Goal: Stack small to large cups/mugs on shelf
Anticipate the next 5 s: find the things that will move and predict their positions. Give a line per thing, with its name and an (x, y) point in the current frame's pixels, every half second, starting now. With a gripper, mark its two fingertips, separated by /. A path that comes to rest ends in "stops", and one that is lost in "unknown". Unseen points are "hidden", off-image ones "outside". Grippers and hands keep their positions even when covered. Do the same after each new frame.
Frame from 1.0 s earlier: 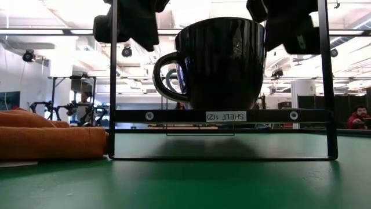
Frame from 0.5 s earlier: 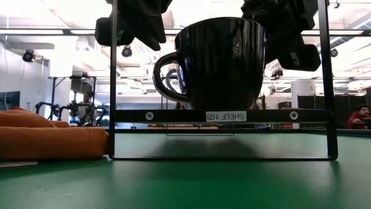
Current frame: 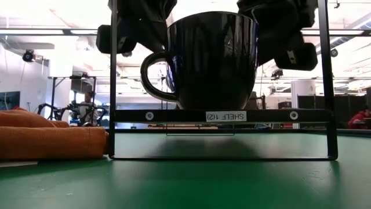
large glossy black mug: (208, 61) (212, 61) (219, 60) stops
robot's left gripper: (163, 52)/(167, 46) (164, 54)/(168, 48) (173, 66)/(178, 61) outside outside outside (105, 17)/(102, 12) (95, 57)/(93, 52) (95, 69)/(94, 65) stops
robot's right gripper: (251, 64)/(251, 64) (256, 61)/(256, 61) (271, 59)/(271, 59) outside outside outside outside (309, 5)/(309, 5) (304, 45)/(304, 45) (303, 50)/(303, 50) (303, 50)/(303, 50)

